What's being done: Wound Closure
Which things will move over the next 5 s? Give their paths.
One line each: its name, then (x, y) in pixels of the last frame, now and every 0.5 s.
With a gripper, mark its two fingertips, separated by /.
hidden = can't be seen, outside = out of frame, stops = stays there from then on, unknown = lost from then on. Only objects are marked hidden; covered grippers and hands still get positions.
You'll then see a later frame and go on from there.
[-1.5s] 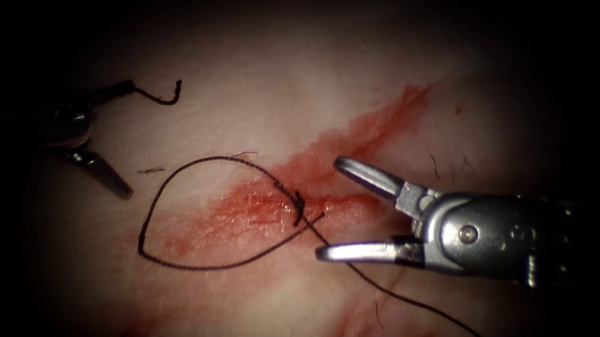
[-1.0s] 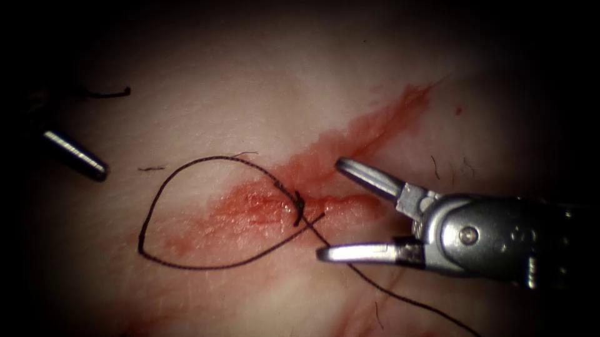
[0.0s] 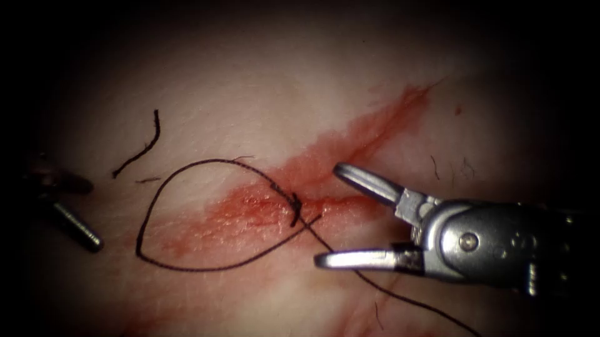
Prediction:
short black suture offcut: (142, 147) (144, 143) (145, 138) (146, 134) (146, 134) hidden (146, 134) stops
long black suture thread: (272, 234) (272, 234) (272, 234) (272, 234) (286, 239) (307, 219) (285, 139) (299, 134) (296, 151) (305, 173) (305, 173)
left gripper: (91, 188)/(99, 248) (193, 202)/(195, 270) (295, 216)/(290, 291) (397, 229)/(385, 313) (384, 279)/(381, 289) (320, 186)/(321, 198) (158, 68)/(159, 81) (117, 21)/(114, 36) outside outside outside
right gripper: (335, 168)/(315, 260) (398, 154)/(379, 242) (462, 140)/(443, 223) (526, 126)/(507, 204) (518, 135)/(501, 213) (510, 138)/(491, 218) (477, 159)/(458, 237) (413, 201)/(394, 273) (374, 228)/(355, 298) (328, 254)/(310, 321) (280, 256)/(268, 324)

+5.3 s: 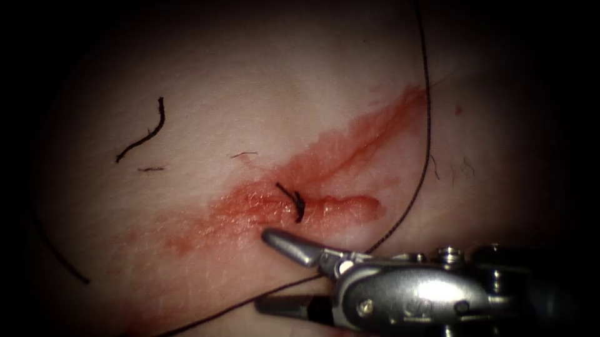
long black suture thread: (305, 173) (307, 171) (305, 164) (274, 134) (289, 118) (305, 103) (301, 94) (281, 94) stops
curved suture needle: hidden hidden hidden hidden hidden hidden (148, 277) (151, 277) (152, 277) (154, 273) (156, 263)
left gripper: outside outside outside (248, 0)/(290, 61) (213, 54)/(240, 142) (178, 109)/(191, 223) (136, 186)/(134, 278) (87, 234)/(83, 268) (72, 208)/(67, 250) (92, 215)/(72, 264) (98, 231)/(87, 256)
right gripper: (263, 233)/(256, 303) (264, 224)/(256, 296) (270, 250)/(267, 261) (359, 162)/(356, 174) (419, 123)/(417, 140) (480, 84)/(477, 106) (515, 59)/(502, 99) (508, 61)/(476, 131) (499, 70)/(465, 151) (499, 73)/(466, 155) (498, 77)/(464, 159)

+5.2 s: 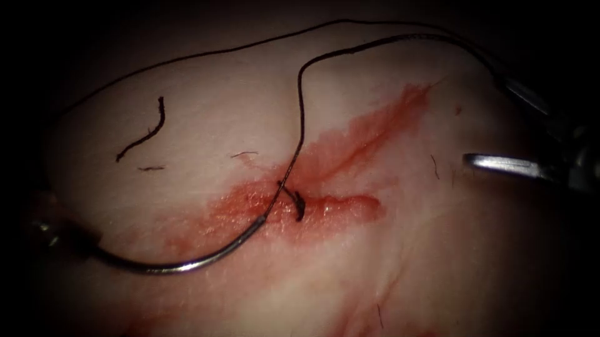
short black suture offcut: (146, 134) (146, 134) (146, 134) (146, 134) (148, 135) (155, 141) (155, 141) (156, 143) (158, 146) hidden hidden
long black suture thread: (279, 90) (282, 90) (285, 90) (291, 90) (291, 88) (291, 79) (284, 67) (256, 55) (261, 52) (281, 50) (301, 49)
curved suture needle: (157, 258) (164, 232) (167, 214) (165, 208) (168, 206) (174, 193) (176, 183) (166, 157) (179, 158) (224, 152) (269, 146)
left gripper: (100, 237)/(94, 253) (117, 205)/(112, 218) (125, 174)/(112, 207) (122, 144)/(84, 234) (131, 157)/(109, 208) (127, 170)/(109, 209) (120, 185)/(113, 202) (109, 169)/(105, 188) (124, 174)/(121, 192) (174, 175)/(171, 192) (224, 176)/(221, 192)
right gripper: (498, 79)/(464, 160) (492, 102)/(462, 186) (491, 118)/(466, 203) (499, 124)/(478, 209) (504, 122)/(484, 211) (508, 121)/(486, 210) (525, 110)/(502, 201) outside outside outside (404, 95)/(353, 119)

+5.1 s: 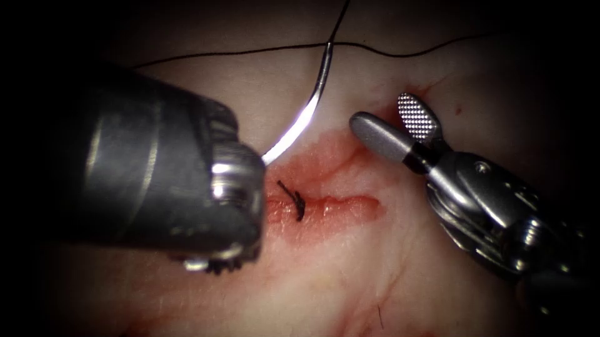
long black suture thread: (305, 49) (314, 55) (314, 64) (314, 64) (314, 66) (305, 66) (287, 65) stops
curved suture needle: (278, 145) (305, 149) (325, 159) (332, 167) (334, 180) (349, 180) (385, 168) (396, 155) (365, 167) (335, 172) (327, 173)
left gripper: (234, 176)/(231, 192) (264, 172)/(260, 188) (286, 176)/(283, 192) (296, 180)/(294, 196) (291, 181)/(293, 216) (221, 118)/(263, 222) (191, 90)/(237, 193) (259, 149)/(245, 208) (277, 177)/(282, 227) (295, 215)/(313, 255) (308, 241)/(321, 263)
right gripper: (404, 95)/(353, 119) (390, 116)/(354, 133) (397, 131)/(357, 143) (385, 122)/(345, 133) (369, 111)/(339, 118) (382, 97)/(368, 103) (415, 75)/(406, 90) (419, 66)/(416, 92) (397, 69)/(396, 103) (364, 67)/(362, 102) (362, 49)/(348, 106)

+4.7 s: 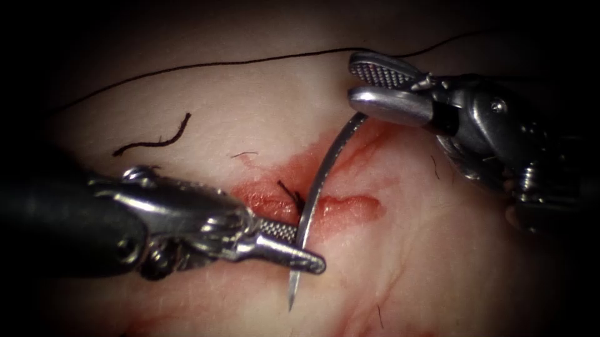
long black suture thread: (281, 64) (285, 68) (286, 69) (286, 69) (283, 67) (281, 66) (281, 66) (281, 66) (281, 66) (281, 66) (326, 99)
curved suture needle: (328, 168) (326, 177) (328, 182) (333, 185) (410, 143) (444, 110) (439, 98) (435, 95) (434, 92) (411, 87) (380, 127)
left gripper: (305, 236)/(323, 267) (310, 245)/(319, 261) (315, 251)/(320, 260) (321, 255)/(325, 263) (321, 207)/(324, 224) (345, 197)/(348, 212) (363, 221)/(366, 230) (349, 230)/(353, 239) (339, 215)/(343, 224) (340, 225)/(344, 234) (339, 230)/(343, 239)
right gripper: (352, 62)/(350, 96) (368, 40)/(347, 112) (366, 56)/(344, 122) (350, 95)/(342, 127) (424, 72)/(422, 95) (465, 46)/(463, 66) (466, 33)/(461, 51) (462, 30)/(457, 48) (461, 28)/(455, 46) (437, 24)/(425, 46) (390, 83)/(382, 110)

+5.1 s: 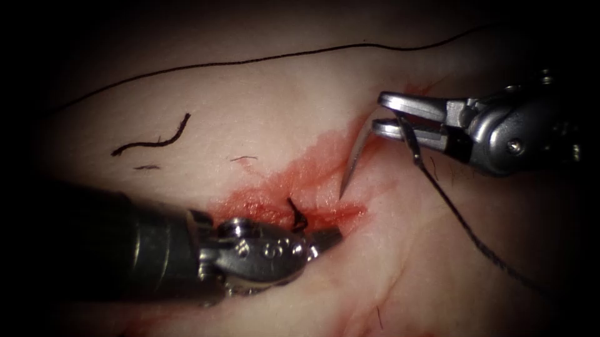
long black suture thread: (337, 108) (332, 113) (328, 117) (327, 117) (324, 118) (319, 121) (315, 122) (314, 122) stops
curved suture needle: (373, 137) (369, 152) (365, 163) (361, 164) (356, 169) (347, 178) (339, 185) (337, 188) (337, 191) (334, 194) (329, 197)
left gripper: (338, 230)/(342, 240) (337, 229)/(340, 239) (336, 228)/(339, 239) (336, 228)/(339, 239) (335, 228)/(339, 238) (333, 228)/(337, 239) (328, 230)/(332, 240) (325, 231)/(329, 241) (322, 235)/(325, 244) (317, 237)/(321, 247) (316, 238)/(320, 248)
right gripper: (380, 97)/(373, 125) (371, 123)/(366, 149) (364, 139)/(359, 164) (360, 141)/(355, 166) (353, 147)/(349, 171) (343, 158)/(339, 180) (334, 165)/(331, 187) (332, 169)/(329, 191) (331, 172)/(329, 193) (328, 174)/(326, 195) (322, 178)/(319, 198)

